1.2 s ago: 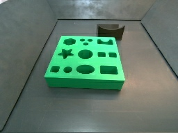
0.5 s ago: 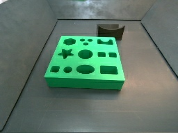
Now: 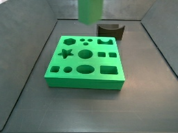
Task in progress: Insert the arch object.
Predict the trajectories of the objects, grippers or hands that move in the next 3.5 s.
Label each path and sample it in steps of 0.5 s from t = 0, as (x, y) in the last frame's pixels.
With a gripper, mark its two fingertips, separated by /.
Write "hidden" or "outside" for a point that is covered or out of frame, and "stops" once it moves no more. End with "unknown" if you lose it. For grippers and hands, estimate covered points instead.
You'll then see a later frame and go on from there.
green arch peg: (90, 7) (98, 15) (106, 23) (110, 30) (108, 31) (108, 32) (108, 34) (108, 41)
robot gripper: outside outside outside (113, 29)/(108, 24) (109, 32)/(108, 27) (108, 32)/(108, 27) (108, 36)/(108, 31) (108, 43)/(108, 38)

